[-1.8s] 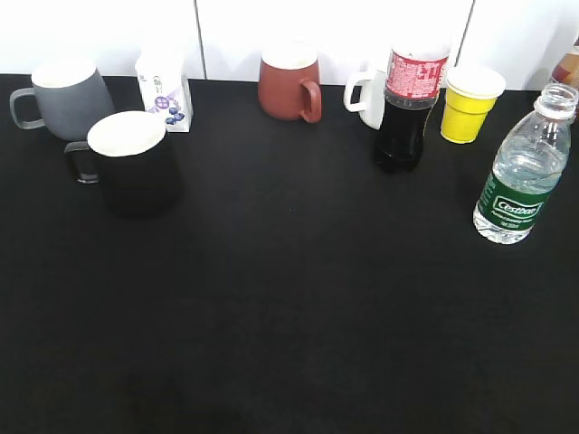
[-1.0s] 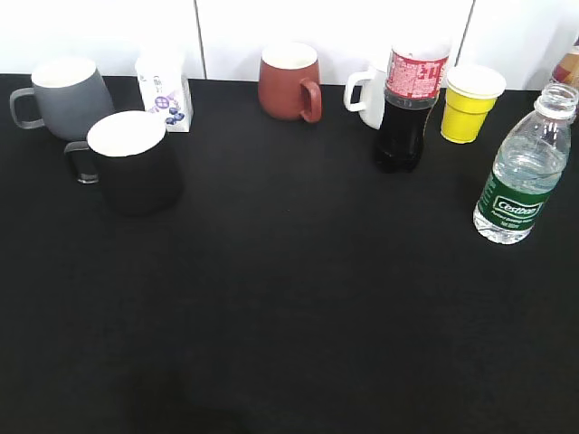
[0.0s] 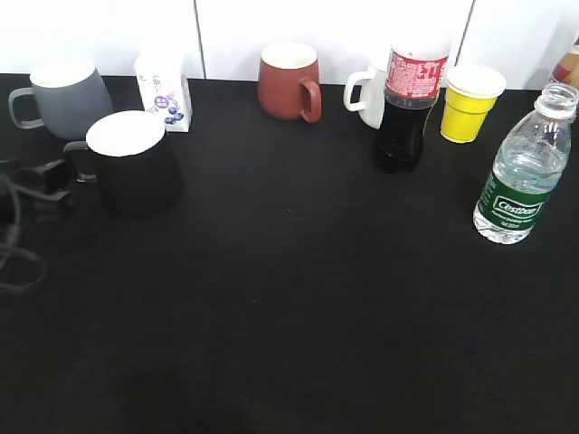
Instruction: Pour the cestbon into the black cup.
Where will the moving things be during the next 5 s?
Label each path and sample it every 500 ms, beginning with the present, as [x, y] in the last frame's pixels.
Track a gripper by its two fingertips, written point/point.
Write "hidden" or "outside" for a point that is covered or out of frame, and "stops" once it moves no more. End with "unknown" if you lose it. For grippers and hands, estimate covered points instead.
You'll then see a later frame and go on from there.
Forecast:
black mug with white interior: [132, 164] [133, 163] [151, 141] [168, 120] [183, 111] [190, 117] [190, 118] [190, 118] [190, 118] [190, 118] [280, 148]
green-label Cestbon water bottle: [526, 167] [526, 167] [526, 167] [526, 167] [526, 167] [526, 167] [526, 167] [526, 167] [526, 167] [523, 162] [526, 68]
robot's left gripper: [21, 168]/[60, 168] [50, 167]/[86, 166] [92, 139]/[107, 141] [132, 83]/[136, 85] [170, 75]/[174, 77] [170, 77]/[173, 79] [170, 78]/[173, 80] [170, 79]/[174, 81] [170, 79]/[174, 81] [170, 79]/[174, 81] [240, 101]/[243, 103]
robot's right gripper: outside outside outside outside outside outside [511, 212]/[572, 215] [496, 205]/[559, 204] [478, 211]/[536, 209] [477, 185]/[521, 184] [475, 89]/[526, 72]

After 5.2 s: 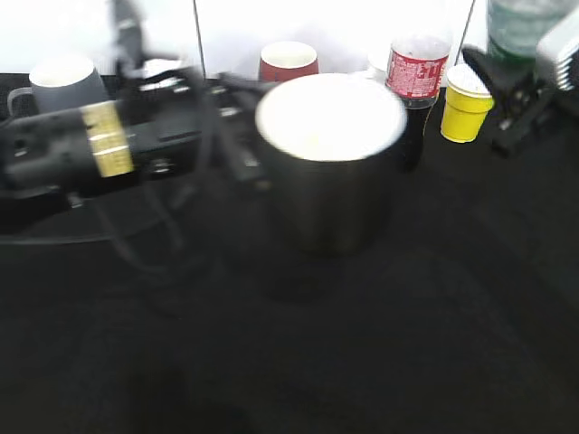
black mug with white interior: [326, 163] [362, 158] [369, 158] [368, 158] [352, 144] [261, 110] [157, 101] [166, 138] [168, 146] stops
green-label Cestbon water bottle: [527, 23] [512, 14] [503, 17] [507, 11] [508, 7] hidden [572, 18] [572, 18] [538, 85] [522, 130] [519, 144]
robot's left gripper: [308, 99]/[312, 102] [343, 96]/[347, 99] [342, 97]/[346, 100] [340, 101]/[344, 104] [340, 103]/[344, 106] [239, 47]/[243, 49] [98, 72]/[104, 72] [124, 114]/[138, 116] [51, 130]/[82, 132] [47, 82]/[79, 88] [45, 133]/[76, 135]
robot's right gripper: [473, 47]/[526, 5] outside outside outside outside [533, 29]/outside [534, 33]/outside [534, 33]/outside [492, 114]/[540, 111] [472, 161]/[517, 162] [482, 206]/[536, 205]

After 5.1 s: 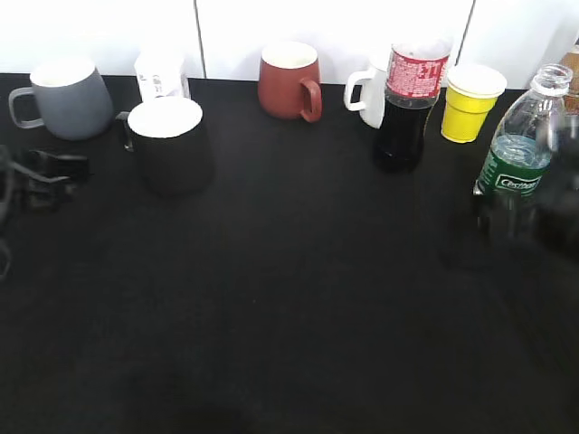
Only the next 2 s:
robot's left gripper: [51, 167]/[83, 167] outside stops
robot's right gripper: [479, 203]/[534, 203] outside outside stops

